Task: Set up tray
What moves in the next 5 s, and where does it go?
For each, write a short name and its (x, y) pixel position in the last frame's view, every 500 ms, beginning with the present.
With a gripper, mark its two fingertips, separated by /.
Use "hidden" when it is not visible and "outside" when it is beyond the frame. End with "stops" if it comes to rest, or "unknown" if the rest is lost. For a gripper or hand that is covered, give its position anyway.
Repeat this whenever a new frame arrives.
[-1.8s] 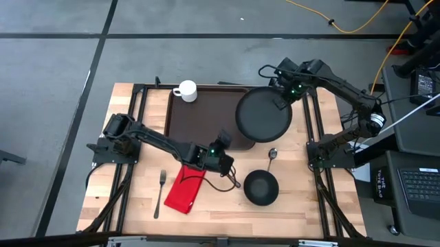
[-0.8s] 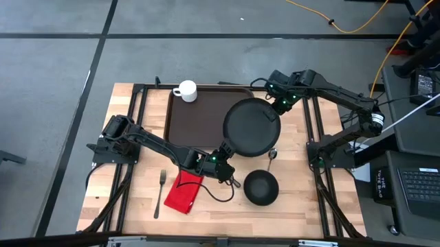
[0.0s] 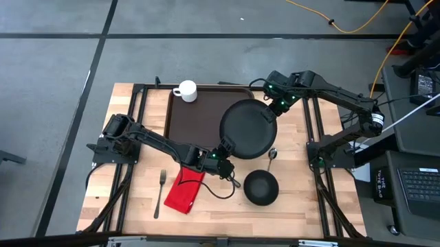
black plate: (248, 129) (246, 128) (245, 128) (243, 126) (233, 123) (208, 115) (195, 118) (194, 121) (194, 123) stops
robot's left gripper: (234, 149)/(231, 153) (233, 151)/(232, 152) (233, 152)/(233, 152) (231, 151)/(231, 151) (225, 149)/(225, 149) (206, 141)/(206, 141) (196, 143)/(196, 143) (197, 143)/(197, 143) (197, 143)/(197, 143) (197, 146)/(197, 147) (196, 148)/(196, 148)
robot's right gripper: (271, 114)/(271, 114) (269, 113)/(269, 113) (266, 112)/(267, 111) (263, 109)/(266, 106) (266, 87)/(269, 84) (262, 91)/(262, 91) (248, 125)/(248, 125) (248, 130)/(249, 130) stops

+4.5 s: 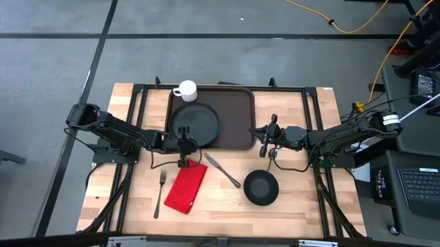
robot's left gripper: (197, 146)/(197, 147) (196, 148)/(196, 148) (196, 147)/(196, 147) (196, 146)/(196, 147) (195, 143)/(195, 148) (198, 144)/(198, 149) (199, 152)/(199, 156) (198, 161)/(198, 161) (200, 163)/(200, 163) (204, 166)/(204, 166) (204, 166)/(204, 166)
robot's right gripper: (248, 130)/(248, 130) (248, 131)/(248, 130) (248, 131)/(248, 130) (248, 131)/(248, 131) (248, 131)/(248, 131) (248, 131)/(248, 131) (249, 131)/(249, 130) (250, 134)/(250, 133) (261, 146)/(262, 146) (271, 164)/(271, 164) (275, 172)/(275, 172)

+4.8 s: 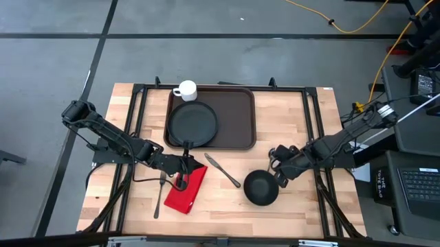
black bowl: (261, 187) (261, 187) (261, 187) (261, 187) (261, 187) (261, 187) (261, 187) (261, 186) (261, 183) (256, 165) (253, 153)
robot's left gripper: (204, 165)/(204, 166) (204, 165)/(204, 166) (204, 165)/(204, 166) (204, 165)/(204, 166) (204, 165)/(204, 166) (204, 165)/(204, 166) (204, 165)/(204, 166) (204, 165)/(204, 166) (205, 156)/(205, 156) (206, 150)/(206, 154) (215, 150)/(214, 157)
robot's right gripper: (274, 171)/(274, 171) (276, 173)/(277, 173) (277, 176)/(278, 175) (274, 179)/(278, 174) (272, 180)/(276, 175) (270, 181)/(274, 176) (271, 180)/(274, 177) (272, 176)/(273, 175) (272, 172)/(272, 171) (267, 151)/(267, 151) (265, 137)/(265, 136)

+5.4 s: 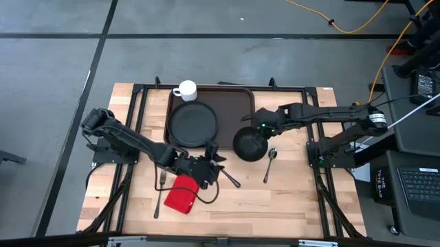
black bowl: (250, 144) (238, 144) (234, 144) (234, 144) (234, 144) (230, 142) (220, 139) (205, 133) (192, 124) (191, 119) (190, 115)
robot's left gripper: (226, 159)/(224, 166) (232, 161)/(230, 168) (228, 157)/(225, 164) (226, 154)/(224, 161) (224, 155)/(223, 158) (222, 157)/(222, 157) (216, 157)/(216, 157) (198, 149)/(198, 149) (192, 138)/(192, 138) (194, 128)/(194, 128) (193, 127)/(193, 127)
robot's right gripper: (260, 132)/(260, 132) (245, 130)/(245, 130) (241, 129)/(242, 129) (241, 129)/(242, 129) (241, 129)/(241, 129) (238, 130)/(239, 127) (240, 123)/(241, 118) (241, 130)/(241, 130) (237, 141)/(237, 140) (236, 138)/(236, 138) (234, 139)/(234, 138)

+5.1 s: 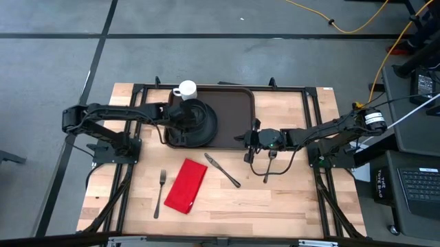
robot's left gripper: (193, 127)/(193, 127) (193, 129)/(193, 129) (193, 128)/(193, 129) (194, 124)/(195, 128) (192, 134)/(192, 139) (187, 157)/(188, 162) (174, 181)/(176, 185) (170, 196)/(173, 199) (166, 197)/(169, 200) stops
robot's right gripper: (234, 139)/(234, 138) (234, 139)/(234, 138) (234, 139)/(234, 138) (234, 139)/(234, 138) (234, 139)/(234, 138) (234, 139)/(234, 138) (233, 141)/(233, 141) (233, 141)/(233, 141) (233, 151)/(233, 150) (233, 159)/(233, 159) (234, 168)/(234, 167)

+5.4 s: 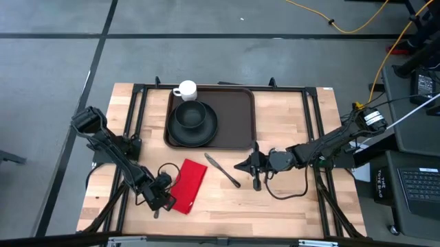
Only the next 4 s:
robot's left gripper: (165, 201)/(169, 204) (168, 205)/(171, 208) (171, 208)/(174, 211) (176, 207)/(177, 208) (179, 206)/(179, 206) (183, 203)/(183, 203) (187, 199)/(187, 199) (191, 196)/(191, 197) (195, 193)/(195, 193)
robot's right gripper: (234, 168)/(234, 168) (234, 168)/(234, 168) (234, 168)/(234, 168) (234, 168)/(234, 167) (234, 168)/(234, 167) (235, 176)/(235, 175) (227, 191)/(227, 190) (214, 201)/(213, 198) (210, 204)/(208, 195)

